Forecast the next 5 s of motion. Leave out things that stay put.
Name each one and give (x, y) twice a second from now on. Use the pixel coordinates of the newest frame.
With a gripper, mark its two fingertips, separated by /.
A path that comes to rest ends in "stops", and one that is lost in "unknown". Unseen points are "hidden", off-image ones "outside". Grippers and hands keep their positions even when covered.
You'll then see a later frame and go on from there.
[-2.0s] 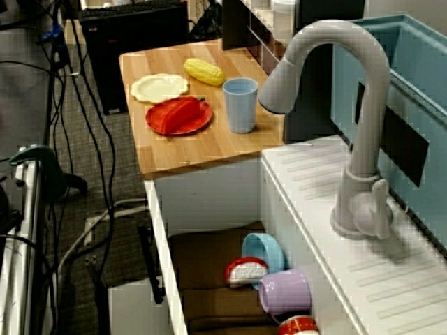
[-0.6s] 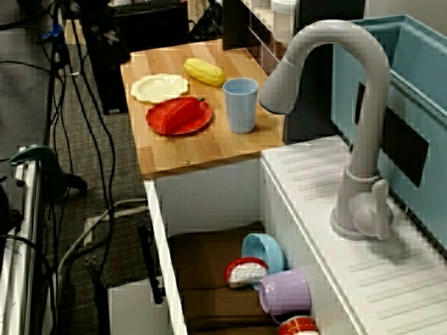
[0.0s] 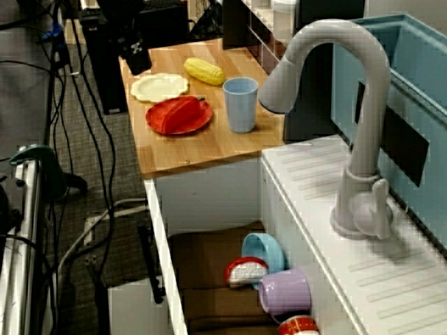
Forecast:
black robot gripper: (123, 61)/(142, 72) (138, 68)/(158, 78) (147, 70)/(169, 79) (148, 66)/(169, 76) (151, 64)/(174, 73) (161, 70)/(184, 78) (166, 80)/(188, 89) (167, 92)/(190, 102) (170, 97)/(192, 107) (169, 101)/(191, 112) (168, 103)/(189, 115)

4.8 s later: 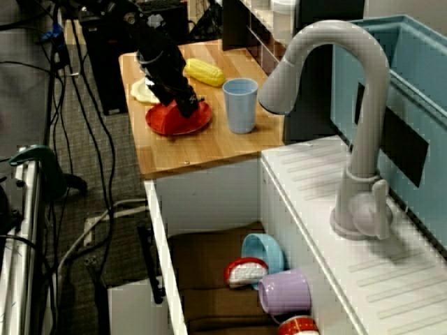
red chili pepper: (181, 114) (177, 111) (174, 108) (169, 96) (164, 78) (159, 60) (154, 65) (157, 80) (161, 81) (166, 82) (166, 81)
black robot gripper: (168, 103)/(190, 115) (167, 103)/(187, 114) (167, 102)/(184, 113) (162, 92)/(179, 101) (158, 75)/(174, 84) (153, 58)/(169, 66) (146, 56)/(165, 63) (147, 57)/(168, 63) (149, 59)/(171, 66) (150, 61)/(172, 68) (153, 56)/(172, 64)

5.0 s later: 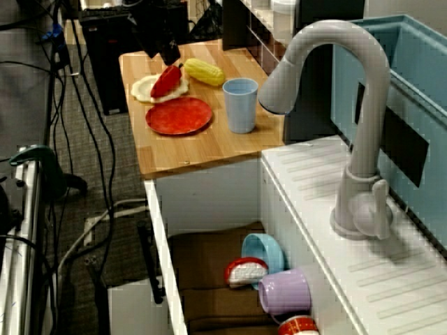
black robot gripper: (153, 56)/(172, 64) (161, 54)/(178, 63) (171, 61)/(191, 69) (180, 68)/(203, 76) (191, 64)/(214, 72) (200, 66)/(221, 74) (212, 72)/(232, 79) (217, 73)/(236, 80) stops

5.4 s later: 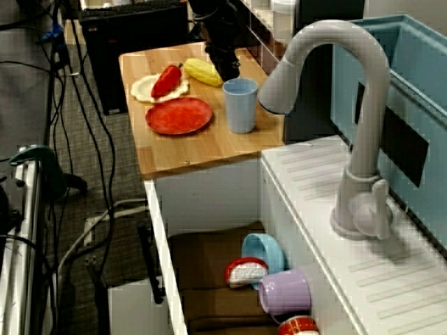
light blue cup: (240, 105) (240, 105) (240, 105) (240, 107) (239, 109) (237, 110) stops
black robot gripper: (219, 71)/(233, 81) (221, 73)/(233, 84) (220, 74)/(232, 86) (217, 76)/(226, 89) (213, 77)/(219, 92) (208, 75)/(214, 88) (202, 67)/(211, 80) (205, 57)/(215, 68) (219, 61)/(230, 72) (223, 68)/(233, 82) (221, 78)/(228, 93)

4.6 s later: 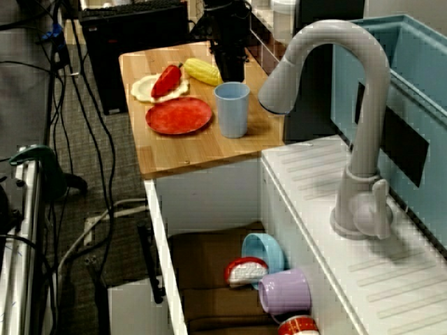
light blue cup: (232, 109) (237, 133) (245, 210) (239, 232) (238, 237) stops
black robot gripper: (224, 70)/(234, 84) (219, 83)/(226, 98) (208, 93)/(215, 108) (195, 81)/(205, 94) (183, 73)/(197, 84) (171, 66)/(188, 76) (161, 61)/(180, 69) (151, 53)/(170, 60) (149, 52)/(169, 57) (151, 55)/(172, 62) (153, 63)/(173, 70)

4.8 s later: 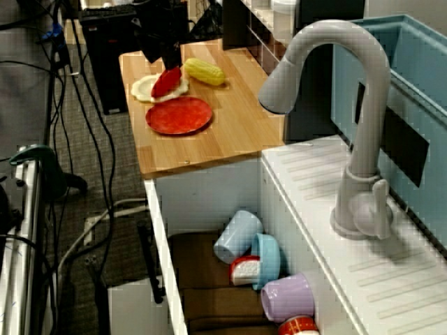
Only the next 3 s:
black robot gripper: (153, 61)/(173, 68) (153, 66)/(173, 73) (153, 71)/(173, 78) (155, 75)/(176, 83) (159, 79)/(178, 88) (159, 76)/(177, 85) (158, 70)/(176, 78)

